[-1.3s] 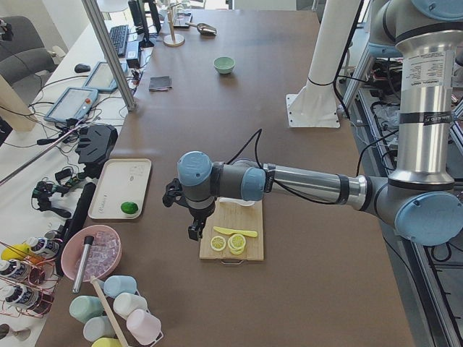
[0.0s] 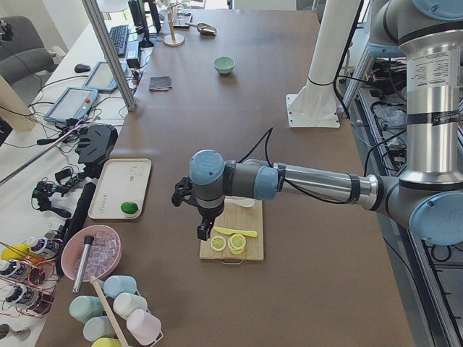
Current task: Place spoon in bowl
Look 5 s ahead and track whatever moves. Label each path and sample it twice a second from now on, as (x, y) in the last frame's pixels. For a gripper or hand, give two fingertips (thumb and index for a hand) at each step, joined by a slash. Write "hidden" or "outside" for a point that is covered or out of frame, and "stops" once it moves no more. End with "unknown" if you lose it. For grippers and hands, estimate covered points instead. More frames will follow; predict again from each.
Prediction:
green bowl: (224, 65) (224, 65) (224, 65) (224, 65) (224, 65) (224, 65) (224, 65) (224, 65) (224, 66) (223, 73) (221, 81)
left gripper: (201, 240)/(206, 237) (201, 237)/(206, 235) (201, 235)/(206, 232) (201, 232)/(206, 229) (202, 222)/(205, 219) (204, 208)/(206, 205) (211, 187)/(212, 184) (212, 183)/(213, 180) (214, 181)/(215, 178) (220, 190)/(221, 187) (226, 198)/(227, 195)
right gripper: outside outside outside outside outside (226, 28)/(226, 26) (225, 48)/(226, 46) (225, 54)/(225, 52) (225, 61)/(225, 59) (225, 69)/(225, 67) (225, 76)/(226, 74)

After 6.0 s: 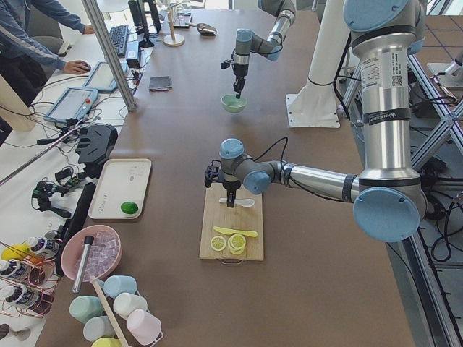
white spoon: (239, 202) (238, 200) (238, 198) (234, 177) (226, 139) (229, 126) (231, 113) stops
left gripper: (231, 207)/(231, 204) (230, 204)/(230, 201) (230, 201)/(230, 198) (226, 180)/(226, 177) (219, 142)/(219, 140) (222, 128)/(223, 126) (225, 115)/(226, 113) (219, 125)/(221, 124) (206, 153)/(209, 153) (193, 181)/(198, 182) (192, 200)/(198, 201)
right gripper: (238, 98)/(239, 96) (237, 97)/(238, 94) (237, 95)/(238, 93) (234, 83)/(236, 81) (229, 63)/(231, 61) (229, 53)/(230, 51) (229, 43)/(230, 41) (228, 34)/(230, 32) (228, 25)/(229, 23) (227, 16)/(229, 14) outside
hand on the right: (93, 33)/(99, 31) (93, 33)/(99, 31) (93, 33)/(99, 31) (100, 33)/(108, 30) (115, 32)/(124, 29) (115, 32)/(124, 29) (115, 32)/(124, 30) (111, 34)/(119, 33) (104, 39)/(112, 40) (98, 44)/(104, 46) (96, 42)/(102, 44)

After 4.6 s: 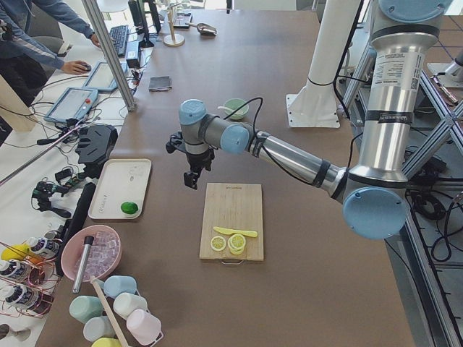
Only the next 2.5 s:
left gripper: (190, 187)/(195, 189) (193, 204)/(199, 204) (196, 221)/(202, 220) (199, 237)/(205, 236) (199, 242)/(204, 240) (198, 246)/(203, 244)
hand on the right: (96, 45)/(102, 48) (96, 41)/(102, 42) (95, 37)/(102, 37) (95, 33)/(101, 31) stops

